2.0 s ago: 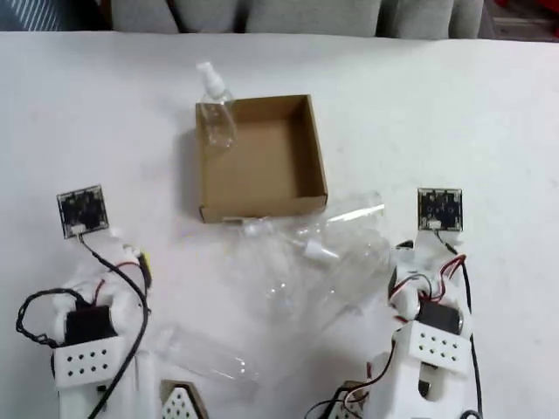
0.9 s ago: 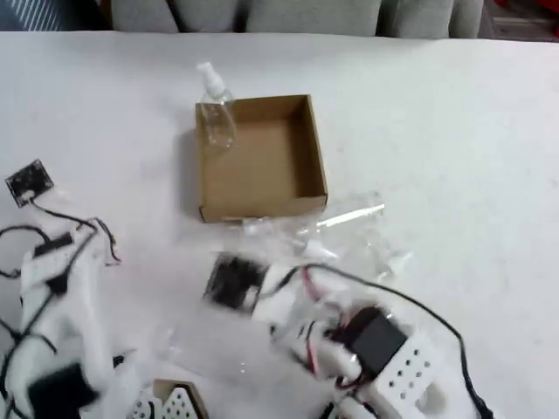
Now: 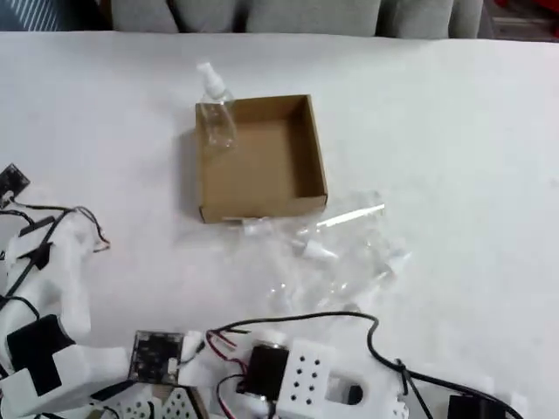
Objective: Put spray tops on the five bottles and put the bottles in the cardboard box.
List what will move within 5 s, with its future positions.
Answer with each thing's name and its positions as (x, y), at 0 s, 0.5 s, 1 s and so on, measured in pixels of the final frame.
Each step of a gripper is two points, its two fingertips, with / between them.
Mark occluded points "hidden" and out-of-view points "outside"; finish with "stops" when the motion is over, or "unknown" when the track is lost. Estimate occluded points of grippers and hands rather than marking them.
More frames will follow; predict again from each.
clear plastic bottle: hidden (197, 356) (197, 360) hidden (186, 358) (150, 332) (120, 275) (121, 264) stops
clear plastic bottle: (267, 274) (267, 274) (267, 274) (267, 274) (267, 274) (267, 274) (267, 274) (264, 275) (256, 274) (250, 271) (252, 269)
left gripper: (59, 249)/(72, 244) (59, 247)/(72, 243) (56, 249)/(68, 244) (47, 250)/(59, 244) (45, 248)/(58, 243) (45, 248)/(58, 243) (45, 246)/(58, 241) (34, 231)/(47, 228) (40, 210)/(53, 219) (81, 219)/(91, 241) (97, 237)/(105, 262)
right gripper: (229, 377)/(230, 360) (225, 358)/(231, 336) (223, 367)/(230, 336) (223, 371)/(235, 324) (223, 365)/(241, 316) (214, 340)/(225, 309) (208, 318)/(220, 286) (242, 304)/(260, 277) (303, 287)/(328, 268) (336, 279)/(365, 266) (336, 279)/(365, 266)

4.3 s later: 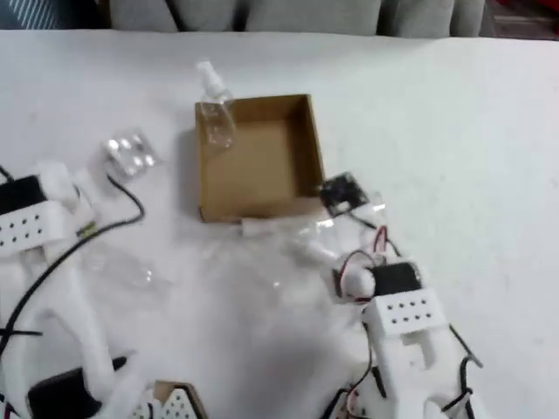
clear plastic bottle: (121, 264) (120, 266) (119, 268) (119, 270) (118, 271) (118, 272) (122, 275) (135, 278) (151, 279) stops
left gripper: (74, 211)/(86, 232) (90, 230)/(100, 254) (106, 248)/(114, 275) (122, 266)/(128, 297) (120, 263)/(133, 289) (117, 259)/(138, 281) (117, 252)/(149, 265) (121, 258)/(161, 263) (122, 259)/(177, 261) (122, 257)/(184, 263) (121, 260)/(181, 260)

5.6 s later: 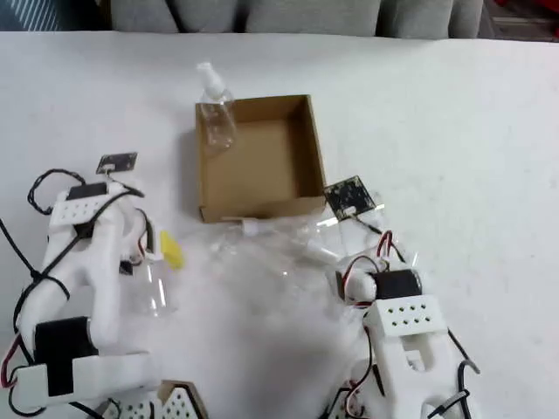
clear plastic bottle: (153, 278) (144, 269) (123, 262) (109, 258) stops
white spray top: (321, 251) (321, 251) (321, 251) (321, 251) hidden hidden (304, 256) hidden hidden hidden hidden
left gripper: (124, 268)/(178, 266) (127, 261)/(168, 263) (108, 256)/(145, 254) (93, 253)/(130, 248) stops
right gripper: (336, 278)/(367, 265) (336, 278)/(367, 265) (325, 273)/(355, 257) (314, 267)/(343, 250) (308, 263)/(336, 246) (308, 262)/(333, 245) (309, 263)/(325, 249) (346, 275)/(358, 267) (411, 291)/(422, 292) (476, 308)/(486, 318) (486, 296)/(495, 307)

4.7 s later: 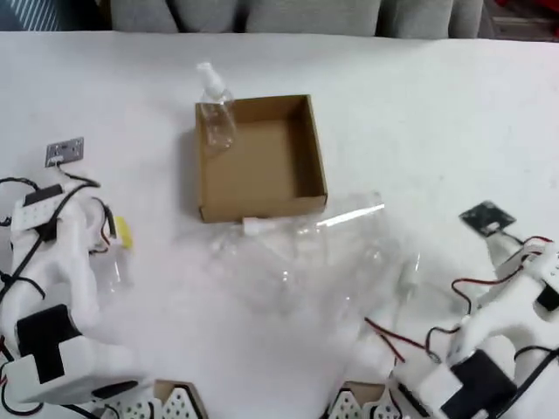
white spray top: hidden hidden (483, 302) (487, 286) (480, 255) (472, 225) (473, 213) (473, 214) hidden hidden (487, 182)
right gripper: (485, 292)/(495, 302) (487, 298)/(495, 310) (490, 298)/(496, 311) (491, 280)/(498, 293) (487, 248)/(494, 262) (481, 217)/(489, 231) (482, 204)/(490, 218) (478, 205)/(488, 219) (474, 206)/(486, 219) (471, 206)/(485, 219) (478, 183)/(496, 195)

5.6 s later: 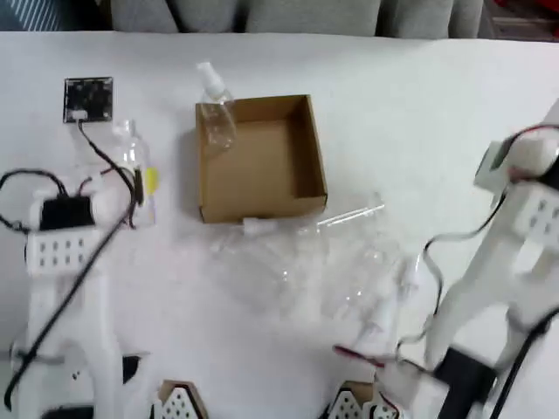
clear plastic bottle: (133, 173) (158, 154) (205, 184) (225, 200) (225, 204) (225, 204) (220, 202) (216, 202) stops
white spray top: hidden (464, 118) (408, 63) (298, 147) (252, 102) (235, 72) (225, 71) (221, 103) (213, 133) (213, 151) (220, 152)
left gripper: (112, 173)/(153, 171) (137, 155)/(190, 157) (180, 177)/(231, 189) (204, 198)/(251, 211) (204, 203)/(250, 218) (204, 203)/(250, 218) (199, 201)/(245, 216) (196, 200)/(242, 215) (194, 199)/(239, 218) (193, 198)/(238, 218) (194, 193)/(238, 214)
right gripper: (500, 147)/(527, 155) (441, 120)/(485, 124) (382, 56)/(429, 47) (267, 148)/(314, 119) (223, 100)/(268, 76) (208, 70)/(251, 52) (201, 71)/(240, 57) (200, 101)/(234, 90) (194, 133)/(224, 122) (195, 156)/(226, 142) (205, 168)/(243, 146)

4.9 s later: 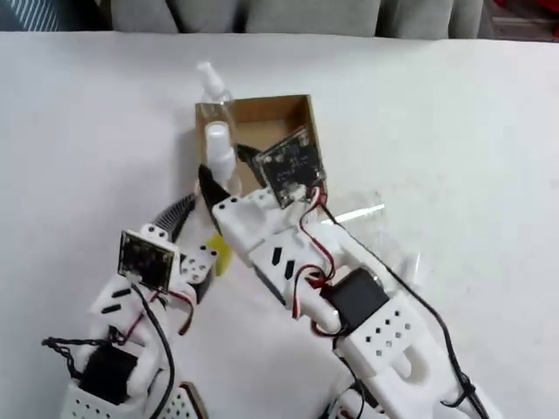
clear plastic bottle: (215, 203) (214, 201) (219, 197) (219, 189) (193, 169) (195, 135) (205, 123) (221, 134) (224, 146) (254, 154) (254, 170)
white spray top: (220, 153) (218, 151) (220, 148) (215, 142) (176, 134) (165, 86) (174, 70) (202, 80) (208, 86) (238, 92) (228, 118)
left gripper: (195, 194)/(238, 215) (193, 192)/(238, 210) (197, 186)/(243, 199) (196, 175)/(246, 186) (164, 154)/(222, 163) (167, 123)/(216, 128) (178, 112)/(221, 116) (199, 125)/(239, 128) (209, 143)/(246, 139) (235, 148)/(273, 147) (229, 166)/(273, 166)
right gripper: (202, 165)/(238, 145) (220, 180)/(263, 151) (278, 193)/(302, 181) (322, 213)/(333, 212) (324, 226)/(335, 225) (324, 228)/(335, 227) (324, 229)/(335, 228) (310, 223)/(320, 222) (273, 228)/(280, 225) (265, 222)/(272, 219) (266, 223)/(273, 220)

